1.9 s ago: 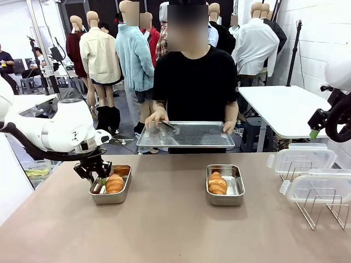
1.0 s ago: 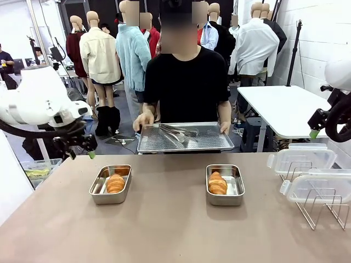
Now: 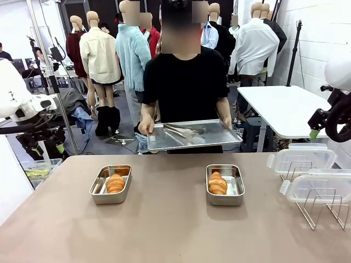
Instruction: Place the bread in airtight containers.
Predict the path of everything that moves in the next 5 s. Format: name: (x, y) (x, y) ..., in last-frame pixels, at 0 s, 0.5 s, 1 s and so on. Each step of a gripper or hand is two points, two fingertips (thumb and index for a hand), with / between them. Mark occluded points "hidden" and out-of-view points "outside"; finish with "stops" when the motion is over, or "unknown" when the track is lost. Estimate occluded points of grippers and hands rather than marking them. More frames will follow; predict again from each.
metal tray: (194, 134) (222, 123) (251, 112) (273, 107) (293, 110) (300, 114) stops
metal tongs: (184, 133) (216, 121) (248, 110) (270, 105) (293, 106) (299, 112) stops
hand on the left: (151, 131)/(147, 135) (191, 124)/(188, 128) (231, 117)/(229, 122) (273, 113)/(271, 119) (304, 115)/(301, 121) (311, 118)/(307, 125) (310, 117)/(308, 124) (290, 116)/(288, 122) (268, 118)/(266, 124) (232, 129)/(229, 134) (196, 141)/(193, 145)
hand on the right: (229, 128)/(231, 131) (242, 113)/(242, 116) (255, 98)/(253, 101) (258, 96)/(257, 100) (272, 99)/(270, 102) (282, 102)/(279, 105) (281, 101)/(283, 101) (273, 105)/(277, 103) (266, 111)/(270, 108) (258, 115)/(263, 113) (244, 133)/(248, 134)

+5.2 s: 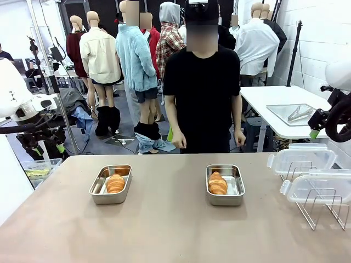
hand on the left: (185, 145)/(182, 148) (173, 149)/(170, 152) (160, 153)/(157, 157) (151, 157)/(148, 161) (155, 157)/(153, 161) (160, 157)/(158, 161) stops
hand on the right: (237, 144)/(241, 146) (231, 148)/(235, 150) (225, 152)/(229, 154) (221, 155)/(225, 158) (224, 155)/(227, 159) stops
robot's right gripper: (340, 138)/(313, 137) (340, 138)/(313, 137) (340, 138)/(313, 137) (340, 138)/(313, 137) (339, 137)/(313, 137) (328, 133)/(315, 144) (325, 156)/(335, 171) (319, 157)/(323, 175) (314, 163)/(317, 181) (309, 163)/(313, 181) (309, 166)/(313, 184)

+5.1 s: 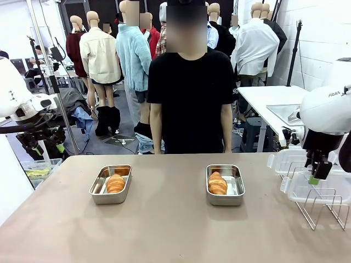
clear plastic lid: (321, 187) (321, 185) (321, 184) (321, 184) (322, 181) (327, 134) (280, 108) (254, 107) (252, 107) (249, 107) (230, 115)
hand on the right: (225, 156)/(228, 159) (225, 156)/(228, 159) (225, 156)/(228, 159) (225, 156)/(228, 159) (225, 156)/(228, 159) (226, 156)/(229, 159) (226, 154)/(231, 157) (226, 125)/(235, 125) (227, 103)/(245, 101) (229, 105)/(246, 100) (228, 111)/(234, 112)
robot's right gripper: (309, 168)/(312, 184) (309, 175)/(310, 180) (310, 178)/(310, 179) (310, 177)/(310, 179) (310, 175)/(311, 177) (318, 132)/(318, 134) (273, 98)/(272, 98) (248, 96)/(247, 96) (246, 96)/(245, 96) (247, 95)/(246, 96) (253, 92)/(248, 93)

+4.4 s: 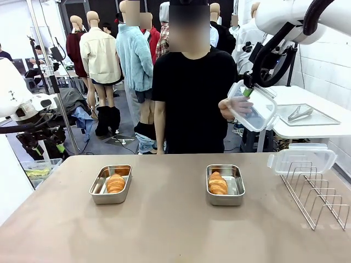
clear plastic lid: (252, 106) (234, 113) (215, 121) (196, 121) (182, 114) (177, 113) (173, 113) (189, 121) (210, 140) (224, 175) (225, 179)
hand on the left: (164, 156)/(161, 161) (165, 155)/(162, 159) (166, 153)/(163, 158) (176, 122)/(176, 129) (168, 114)/(171, 120) (163, 114)/(166, 119) (160, 115)/(163, 119) (173, 120)/(178, 127) (193, 137)/(195, 145) (208, 169)/(197, 174) (213, 174)/(204, 179)
hand on the right: (229, 104)/(248, 98) (228, 110)/(237, 110) (227, 116)/(225, 122) (210, 112)/(200, 118) (197, 111)/(186, 113) (191, 112)/(180, 116) (188, 115)/(176, 119) (205, 121)/(196, 128) (227, 136)/(225, 144) (236, 170)/(250, 177) (234, 174)/(247, 179)
robot's right gripper: (247, 95)/(246, 96) (249, 94)/(246, 95) (282, 88)/(275, 91) (334, 108)/(340, 121) (336, 120)/(348, 135) stops

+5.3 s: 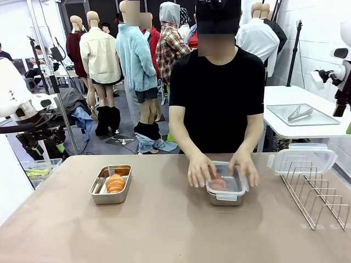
hand on the left: (216, 175)/(210, 181) (218, 180)/(216, 189) (219, 183)/(219, 192) (223, 184)/(224, 196) (232, 188)/(230, 201) (221, 175)/(216, 184) (184, 135)/(182, 140) (162, 154)/(160, 159) (158, 156)/(155, 161) (160, 156)/(158, 161) (166, 156)/(163, 161)
hand on the right: (231, 173)/(243, 176) (228, 177)/(241, 186) (228, 180)/(240, 190) (225, 175)/(233, 182) (220, 166)/(223, 169) (219, 157)/(222, 161) (216, 136)/(218, 140) (224, 154)/(228, 158) (221, 155)/(225, 158) (222, 155)/(225, 159) (227, 155)/(230, 159)
robot's right gripper: (337, 117)/(349, 133) (337, 117)/(349, 133) (337, 117)/(349, 133) (337, 117)/(349, 133) (337, 117)/(349, 133) (337, 117)/(349, 133) (337, 117)/(349, 133) (337, 117)/(349, 133) (337, 117)/(349, 133) (337, 117)/(349, 133) (327, 122)/(338, 138)

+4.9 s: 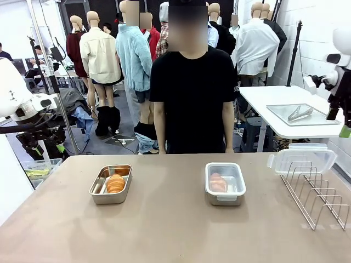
clear plastic lid: (304, 161) (304, 161) (304, 161) (304, 161) (304, 161) (303, 159) (302, 158) (303, 156) (300, 138) (285, 120) (265, 111)
hand on the right: (227, 155)/(230, 159) (228, 155)/(231, 159) (229, 156)/(232, 159) (230, 156)/(233, 159) (230, 156)/(233, 159) (230, 156)/(233, 159) (230, 156)/(233, 159) (229, 156)/(233, 159) (229, 156)/(233, 159) (227, 149)/(230, 153) (223, 131)/(224, 136)
robot's right gripper: (331, 121)/(343, 136) (312, 131)/(321, 147) (304, 139)/(312, 154) (299, 143)/(306, 158) (298, 147)/(305, 160) (300, 152)/(303, 158) (301, 155)/(302, 156) (301, 155)/(302, 156) (306, 130)/(307, 131) (276, 115)/(275, 115) (260, 104)/(259, 103)

